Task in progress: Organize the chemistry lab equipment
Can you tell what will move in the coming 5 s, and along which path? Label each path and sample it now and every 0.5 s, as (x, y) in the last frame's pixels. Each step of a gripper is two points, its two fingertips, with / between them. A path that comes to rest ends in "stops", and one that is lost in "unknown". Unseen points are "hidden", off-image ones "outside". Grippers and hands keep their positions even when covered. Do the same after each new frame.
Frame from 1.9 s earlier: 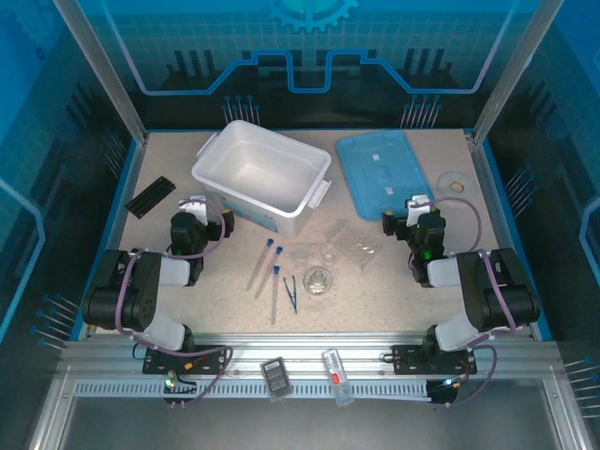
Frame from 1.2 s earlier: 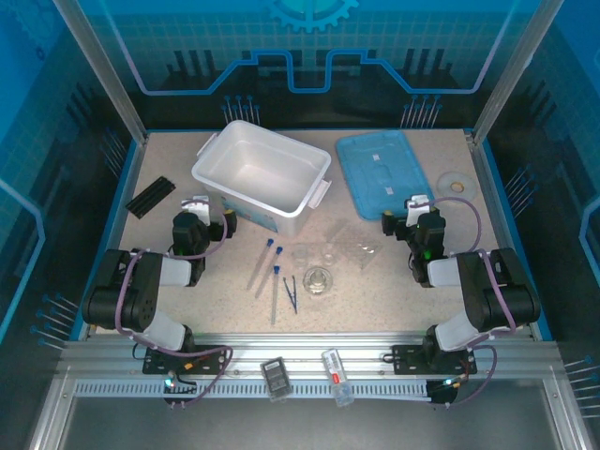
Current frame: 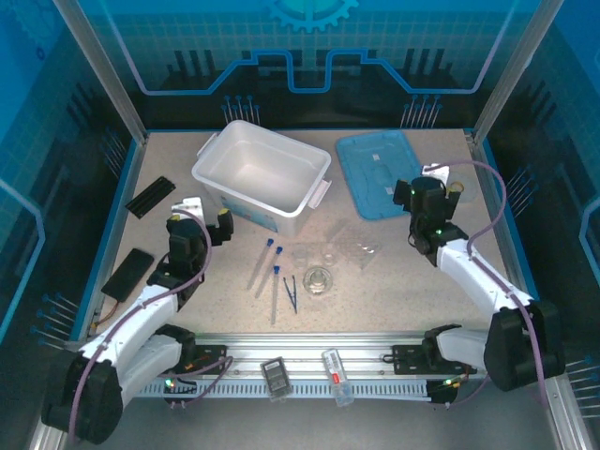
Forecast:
robot's left gripper: (187, 214)/(222, 211) (212, 235)/(246, 234) (234, 246)/(264, 250) (241, 258)/(267, 261) (239, 259)/(260, 260) (244, 258)/(264, 258) (244, 260)/(262, 260) (245, 261)/(258, 261) (248, 261)/(256, 262) (249, 261)/(253, 261) (249, 251)/(253, 252)
robot's right gripper: (408, 184)/(444, 191) (388, 216)/(423, 220) (364, 242)/(393, 237) (360, 246)/(385, 240) (361, 244)/(385, 239) (361, 243)/(383, 239) (361, 242)/(382, 239) (361, 240)/(379, 236) (361, 235)/(378, 232) (360, 232)/(377, 230) (353, 235)/(369, 231)

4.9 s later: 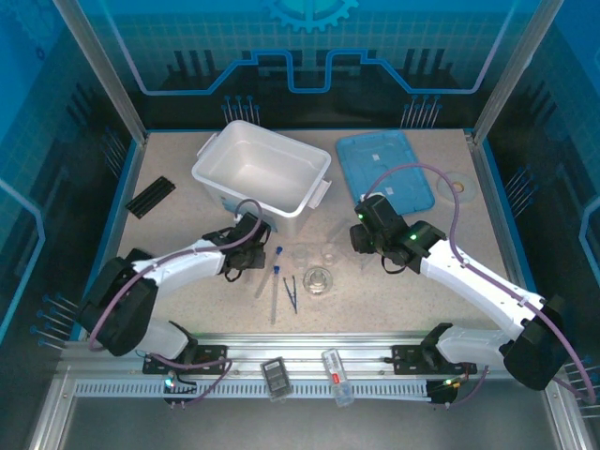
blue-capped test tube: (255, 257) (256, 247) (282, 254) (300, 255) (303, 255) (303, 256) (304, 256) (307, 255) (321, 247) (339, 233) (352, 220)
robot's left gripper: (250, 255)/(254, 255) (255, 246)/(258, 246) (281, 255)/(284, 257) (299, 259)/(302, 262) (303, 257)/(306, 260) (303, 256)/(306, 260) (304, 256)/(307, 260) (303, 254)/(309, 261) (282, 234)/(311, 255) (270, 230)/(302, 244) (260, 231)/(294, 243)
robot's right gripper: (358, 234)/(375, 231) (332, 232)/(346, 228) (319, 233)/(331, 231) (315, 237)/(327, 236) (313, 238)/(322, 239) (314, 240)/(319, 241) (316, 240)/(320, 241) (317, 240)/(319, 240) (331, 232)/(333, 232) (353, 213)/(357, 213) (360, 199)/(364, 198)

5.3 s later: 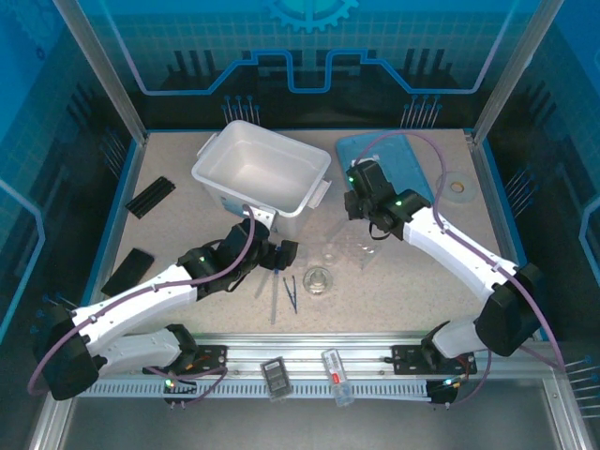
robot's left gripper: (257, 232)/(290, 243) (250, 235)/(284, 244) (248, 235)/(282, 244) (248, 235)/(282, 244) (249, 236)/(282, 245) (250, 237)/(283, 245) (251, 242)/(282, 249) (245, 262)/(271, 265) (241, 282)/(262, 284) (244, 281)/(263, 284) (250, 274)/(263, 276)
robot's right gripper: (357, 198)/(361, 198) (349, 201)/(353, 201) (349, 201)/(353, 200) (350, 201)/(354, 200) (349, 204)/(354, 203) (347, 204)/(359, 201) (350, 202)/(364, 199) (356, 218)/(368, 214) (355, 221)/(366, 218) stops

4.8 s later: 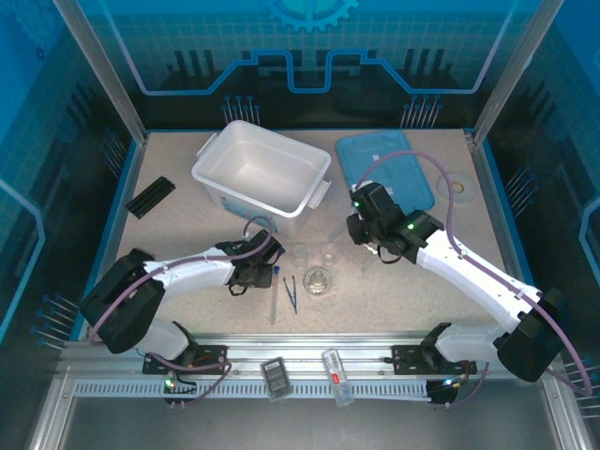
blue-capped test tube: (268, 272) (266, 270) (265, 268) (273, 268) (284, 267) (296, 266) (300, 263) (301, 262) (303, 261) (322, 249) (345, 241)
robot's left gripper: (247, 275)/(263, 277) (252, 274)/(259, 275) (253, 274)/(256, 275) (261, 268)/(263, 268) (275, 280)/(277, 281) (291, 276)/(293, 278) (295, 273)/(297, 275) (297, 272)/(298, 273) (297, 270)/(300, 273) (282, 254)/(305, 271) (265, 247)/(291, 258)
robot's right gripper: (354, 223)/(364, 220) (355, 223)/(363, 221) (355, 223)/(363, 221) (327, 232)/(337, 228) (315, 242)/(329, 238) (311, 245)/(325, 243) (313, 240)/(321, 240) (314, 241)/(318, 242) (316, 240)/(318, 241) (329, 233)/(331, 233) (353, 223)/(357, 223)

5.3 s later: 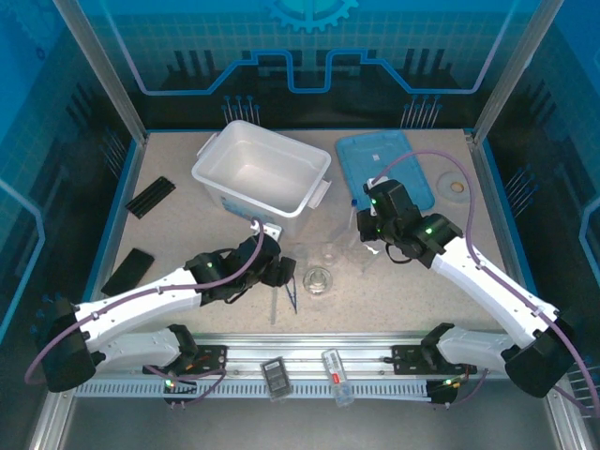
robot's left gripper: (261, 252)/(288, 262) (260, 255)/(287, 264) (258, 257)/(285, 266) (256, 258)/(283, 266) (254, 259)/(281, 267) (253, 259)/(281, 268) (252, 262)/(279, 270) (252, 277)/(275, 283) (257, 281)/(276, 286) (259, 286)/(277, 290) (263, 286)/(271, 288)
robot's right gripper: (363, 217)/(367, 217) (365, 214)/(369, 213) (360, 214)/(365, 213) (360, 214)/(364, 213) (357, 214)/(362, 213) (356, 215)/(364, 213) (356, 214)/(369, 211) (365, 212)/(378, 209) (370, 220)/(381, 217) stops

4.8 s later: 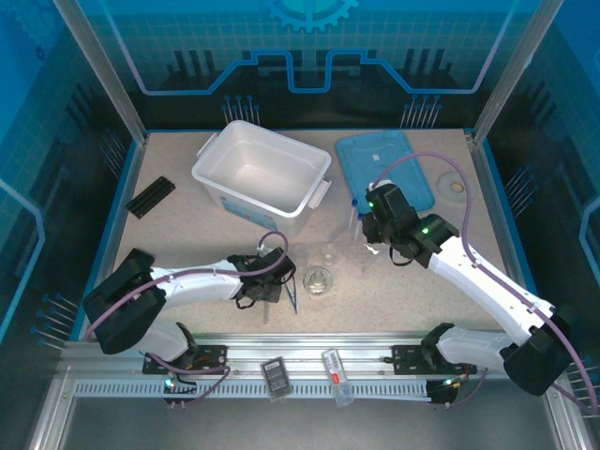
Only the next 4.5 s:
blue-capped test tube: (268, 294) (270, 294) (270, 295) (270, 295) (271, 295) (266, 283) (267, 271) (275, 267) (278, 267) (280, 266)
robot's left gripper: (261, 286)/(272, 289) (265, 286)/(273, 288) (265, 287)/(276, 290) (265, 297)/(274, 300) (267, 296)/(271, 298) (265, 284)/(267, 285) (265, 272)/(268, 273) (277, 271)/(280, 272) (281, 271)/(284, 273) (282, 270)/(285, 272)
robot's right gripper: (370, 221)/(380, 219) (370, 220)/(379, 218) (368, 220)/(378, 218) (368, 219)/(378, 218) (368, 219)/(378, 217) (353, 221)/(363, 218) (321, 238)/(331, 234) (306, 243)/(319, 239) (297, 242)/(309, 239) (294, 244)/(302, 241)

